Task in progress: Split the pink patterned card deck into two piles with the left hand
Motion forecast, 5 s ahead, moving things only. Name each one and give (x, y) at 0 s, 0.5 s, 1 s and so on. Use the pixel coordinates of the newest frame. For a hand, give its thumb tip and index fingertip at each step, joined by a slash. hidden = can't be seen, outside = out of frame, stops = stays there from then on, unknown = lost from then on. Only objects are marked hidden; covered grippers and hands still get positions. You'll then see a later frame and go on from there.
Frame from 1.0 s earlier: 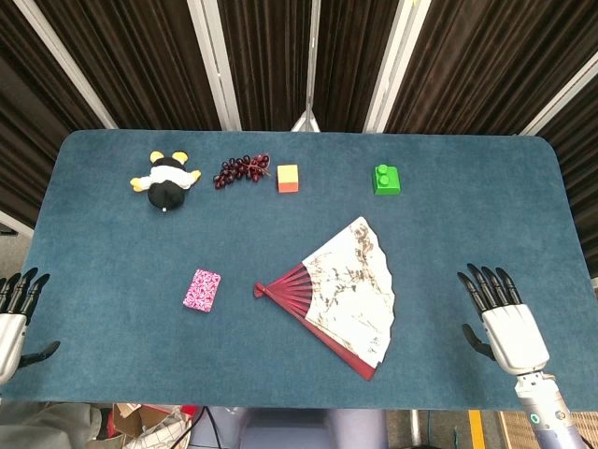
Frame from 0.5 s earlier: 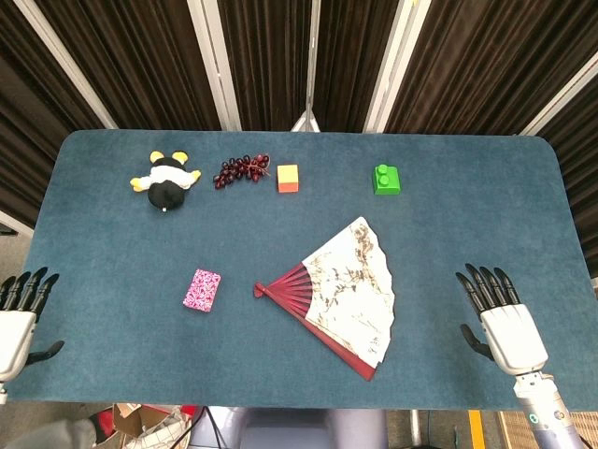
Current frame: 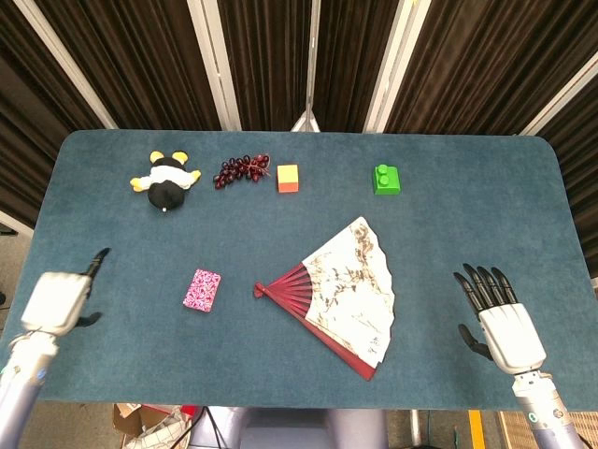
pink patterned card pile: (202, 290) (202, 290) (202, 290) (203, 292) (208, 292) (207, 321) (214, 335) stops
left robot hand: (100, 314)/(108, 249) (147, 308)/(157, 252) (187, 310)/(202, 258) (197, 316)/(211, 268) (201, 316)/(217, 268) (194, 345)/(217, 294) (193, 349)/(219, 289) (186, 321)/(202, 269) (191, 315)/(205, 266) stops

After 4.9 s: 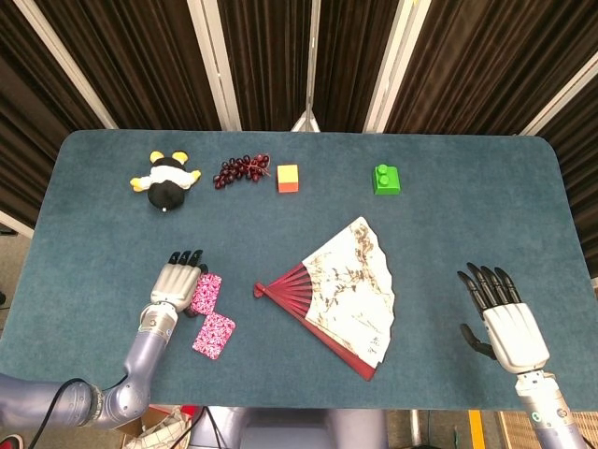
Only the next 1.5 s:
pink patterned card pile: (204, 293) (203, 290) (177, 291) (160, 294)
left robot hand: (193, 315)/(206, 268) (189, 310)/(203, 262) (164, 312)/(177, 264) (144, 315)/(156, 260)

